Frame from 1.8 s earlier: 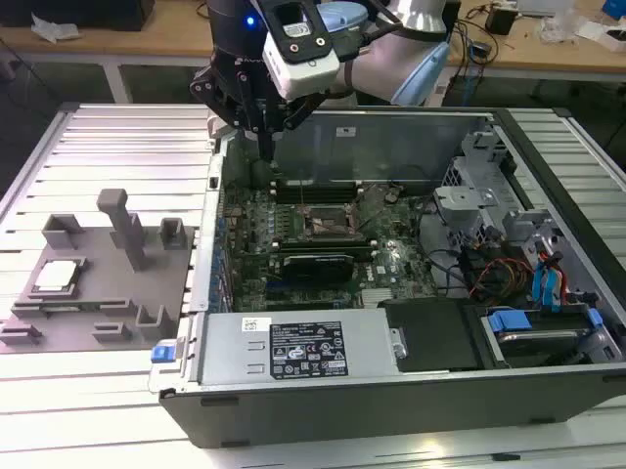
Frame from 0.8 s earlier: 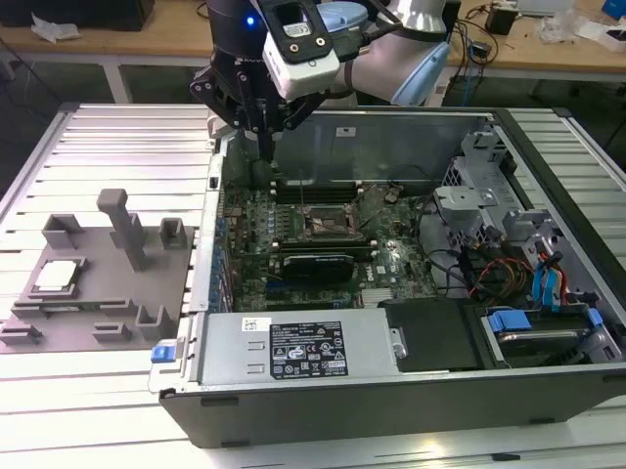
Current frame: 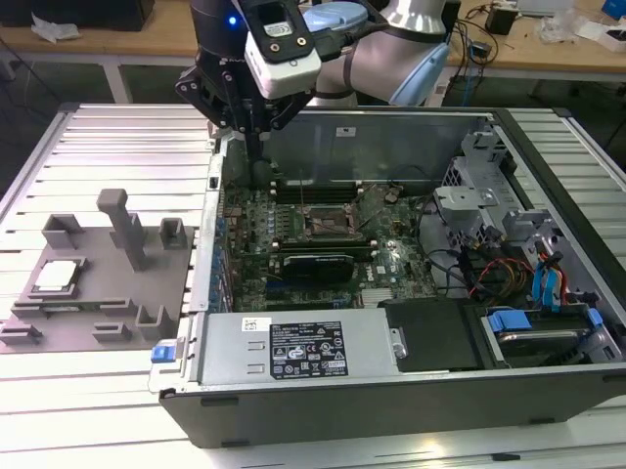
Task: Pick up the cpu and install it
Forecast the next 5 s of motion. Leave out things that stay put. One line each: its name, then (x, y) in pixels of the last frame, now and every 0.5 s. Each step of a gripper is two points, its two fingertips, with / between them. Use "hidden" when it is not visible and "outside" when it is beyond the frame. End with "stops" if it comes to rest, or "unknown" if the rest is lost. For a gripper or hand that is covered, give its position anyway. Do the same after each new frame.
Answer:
gripper: (259, 160)/(259, 160) (249, 160)/(249, 160) (238, 160)/(237, 160) (224, 161)/(224, 161) (207, 161)/(206, 161) (197, 161)/(196, 161) (182, 161)/(181, 161) (163, 161)/(162, 161) (146, 161)/(146, 161) (132, 161)/(131, 161) (121, 162)/(121, 162)

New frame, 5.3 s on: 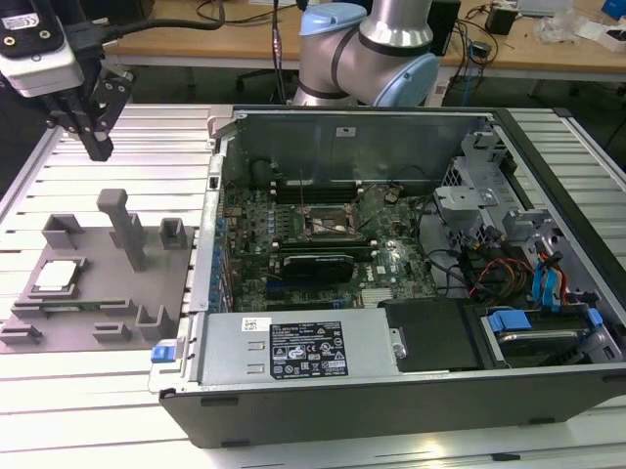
gripper: (116, 162)/(115, 162) (103, 162)/(102, 162) (97, 162)/(96, 162) (84, 166)/(83, 166) (70, 170)/(69, 170) (61, 171)/(60, 171) (53, 172)/(52, 172) (46, 174)/(46, 174) (46, 183)/(46, 183) (53, 197)/(52, 197) (51, 205)/(51, 205)

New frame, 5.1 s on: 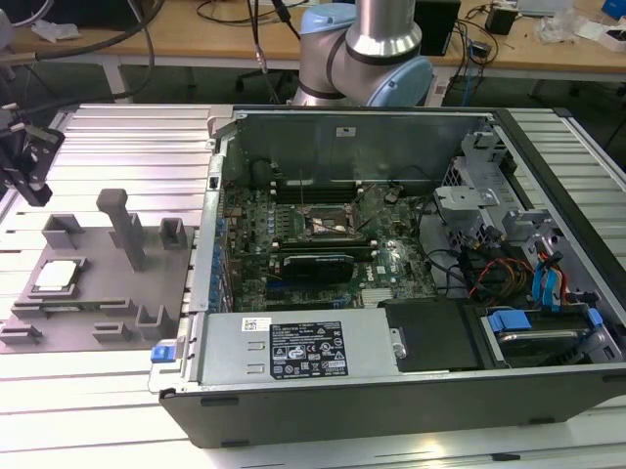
gripper: (51, 206)/(51, 206) (51, 209)/(51, 209) (51, 209)/(51, 209) (51, 210)/(51, 210) (51, 210)/(50, 210) (48, 214)/(47, 214) (48, 218)/(47, 218) (48, 221)/(48, 221) (49, 222)/(48, 222) (50, 225)/(49, 225) (51, 227)/(50, 227)

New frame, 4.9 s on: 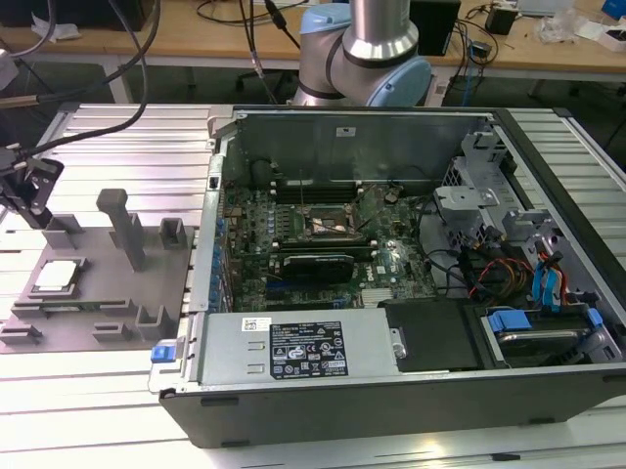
gripper: (51, 227)/(50, 227) (51, 227)/(51, 227) (50, 230)/(50, 230) (50, 237)/(49, 237) (53, 243)/(52, 243) (56, 254)/(56, 254) (58, 262)/(57, 262) (58, 268)/(58, 268) (62, 268)/(54, 268) (75, 272)/(42, 272) (76, 275)/(43, 274)

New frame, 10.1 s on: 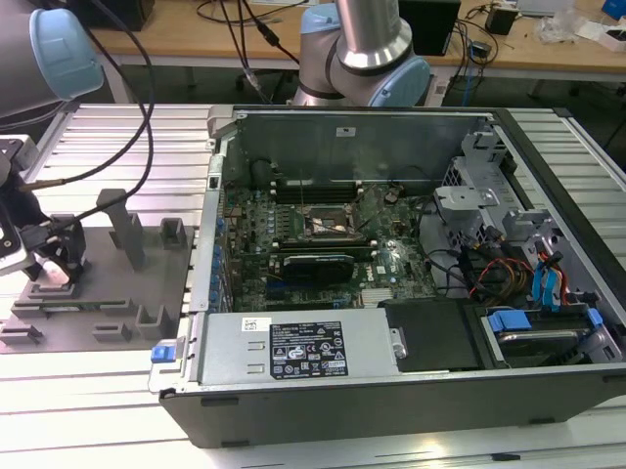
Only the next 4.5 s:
silver CPU chip: (55, 272) (51, 268) (46, 263) (41, 256) (35, 248) (28, 240) (22, 231) (15, 222) (8, 212) (2, 203)
gripper: (80, 277)/(48, 278) (79, 275)/(46, 276) (74, 268)/(41, 270) (70, 262)/(36, 263) (65, 255)/(30, 256) (59, 246)/(23, 247) (55, 239)/(17, 240) (49, 229)/(10, 230) (44, 221)/(4, 222) (37, 211)/outside

